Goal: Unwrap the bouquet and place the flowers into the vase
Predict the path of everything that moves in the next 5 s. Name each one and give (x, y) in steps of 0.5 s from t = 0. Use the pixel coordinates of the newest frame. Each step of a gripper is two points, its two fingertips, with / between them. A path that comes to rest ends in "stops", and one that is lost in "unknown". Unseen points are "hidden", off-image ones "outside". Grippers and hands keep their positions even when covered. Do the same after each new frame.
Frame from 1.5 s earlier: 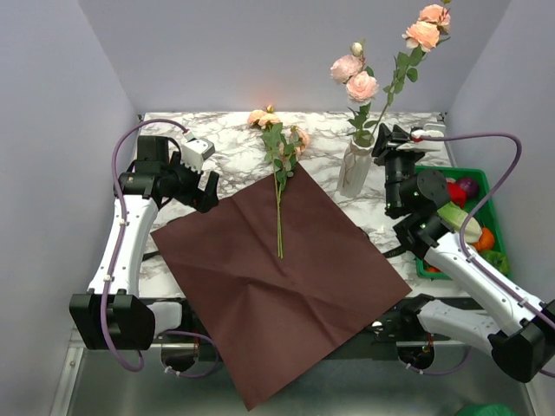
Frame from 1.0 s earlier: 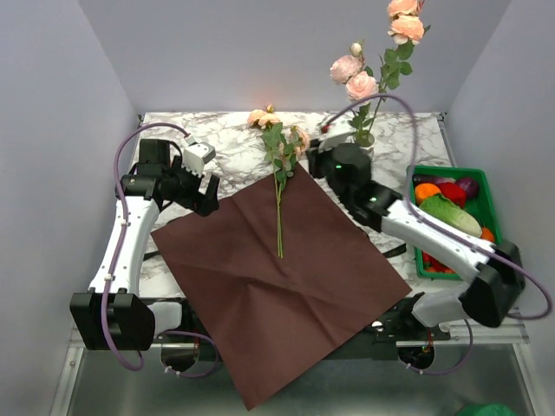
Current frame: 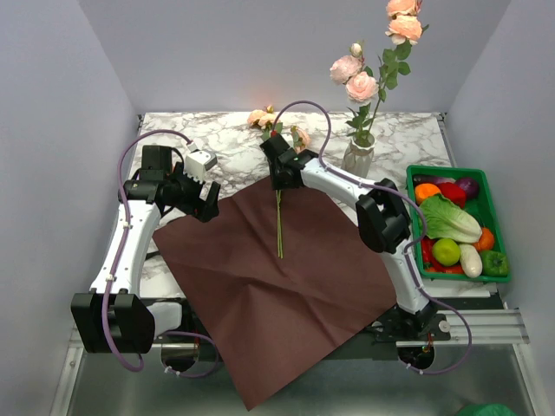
long peach rose stem: (273, 165) (273, 165) (273, 165) (275, 165) (274, 165) (272, 166) (270, 126) (324, 54) (391, 32) (412, 30) (405, 38)
robot's right gripper: (277, 187)/(285, 186) (269, 179)/(279, 178) (271, 183)/(280, 181) (273, 190)/(282, 188) (272, 190)/(279, 189) (276, 194)/(276, 194) (274, 171)/(274, 171) (316, 89)/(316, 89) (395, 61)/(395, 61) (403, 62)/(403, 62) (384, 85)/(384, 85)

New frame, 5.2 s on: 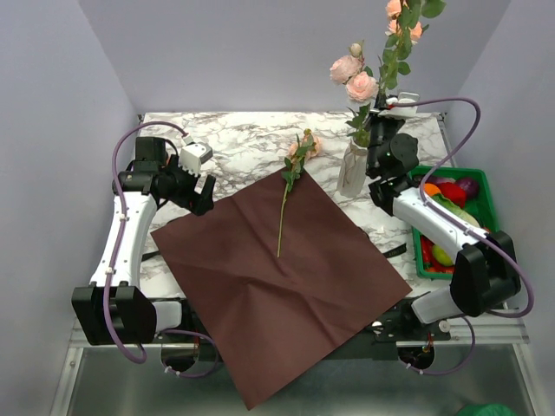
long peach rose stem: (400, 43) (391, 64) (389, 73) stops
peach rose stem with small blooms: (292, 177) (292, 177) (292, 177) (292, 177) (292, 177) (292, 177) (296, 178) (320, 134) (349, 78) (374, 53) (392, 48)
robot's right gripper: (381, 93)/(381, 93) (359, 113)/(376, 114) (284, 157)/(307, 155) (281, 195)/(302, 195) (277, 198)/(295, 199) (278, 203)/(292, 205) (287, 207)/(288, 208) (286, 195)/(286, 195) (316, 113)/(316, 113) (378, 87)/(378, 87) (374, 85)/(374, 85)

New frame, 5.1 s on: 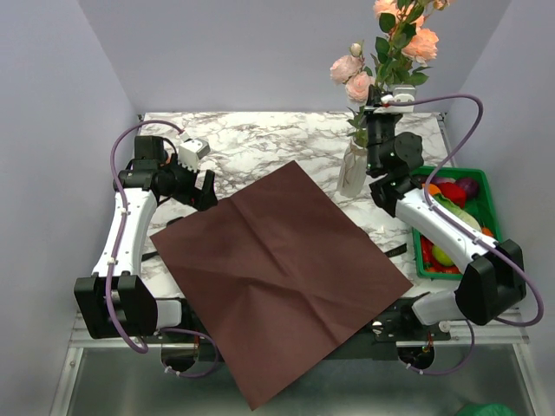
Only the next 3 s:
peach rose stem with small blooms: (395, 47) (394, 49) (403, 36) (395, 54) (391, 78) (386, 107) (380, 118)
robot's left gripper: (195, 189)/(217, 201) (193, 190)/(215, 202) (193, 192)/(215, 204) (192, 192)/(215, 205) (191, 192)/(213, 206) (190, 191)/(213, 204) (189, 205)/(213, 217)
robot's right gripper: (373, 84)/(373, 84) (371, 84)/(371, 84) (379, 72)/(379, 72) (370, 90)/(370, 90) (363, 115)/(372, 115) (335, 148)/(366, 145) (322, 197)/(350, 192)

